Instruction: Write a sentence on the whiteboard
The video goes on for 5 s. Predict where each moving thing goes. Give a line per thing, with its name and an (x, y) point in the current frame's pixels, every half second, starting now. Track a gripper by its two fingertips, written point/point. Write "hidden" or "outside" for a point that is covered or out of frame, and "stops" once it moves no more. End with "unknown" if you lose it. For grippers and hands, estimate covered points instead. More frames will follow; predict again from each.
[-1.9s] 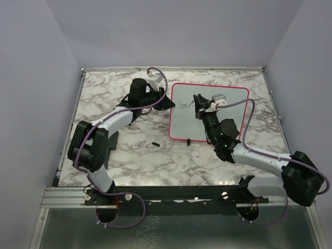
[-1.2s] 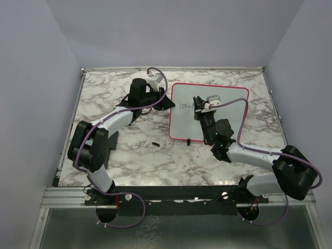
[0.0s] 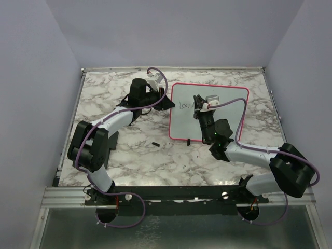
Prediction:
black marker: (195, 100) (193, 100) (194, 102) (195, 103) (195, 103) (196, 103) (201, 101) (201, 103) (204, 101) stops
robot's right gripper: (196, 95)/(197, 94) (195, 95)/(196, 95) (195, 96)/(195, 95) (196, 97)/(197, 97) (197, 97)/(198, 97) (197, 97)/(198, 97) (202, 95)/(203, 95) (203, 97)/(204, 97) (207, 94)/(208, 94) (206, 96)/(207, 96) (206, 96)/(206, 96)

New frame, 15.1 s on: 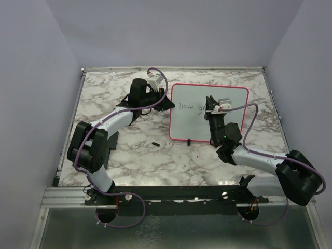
black marker: (208, 101) (208, 101) (209, 100) (211, 100) (215, 104) (216, 104) (214, 104) (212, 104) stops
robot's right gripper: (209, 95)/(210, 95) (210, 95)/(211, 95) (211, 95)/(211, 95) (214, 93)/(214, 93) (216, 99)/(217, 99) (218, 98)/(219, 98) (214, 99)/(214, 99) (212, 98)/(213, 98) (211, 97)/(212, 97) (211, 98)/(212, 98) (213, 100)/(214, 100)

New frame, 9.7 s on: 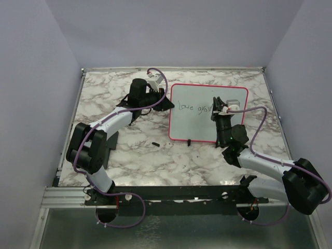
black marker: (215, 102) (216, 104) (216, 106) (217, 105) (218, 105) (220, 105) stops
robot's right gripper: (217, 96)/(217, 96) (218, 99)/(218, 99) (218, 100)/(218, 100) (219, 100)/(219, 100) (219, 97)/(220, 97) (222, 97)/(223, 97) stops

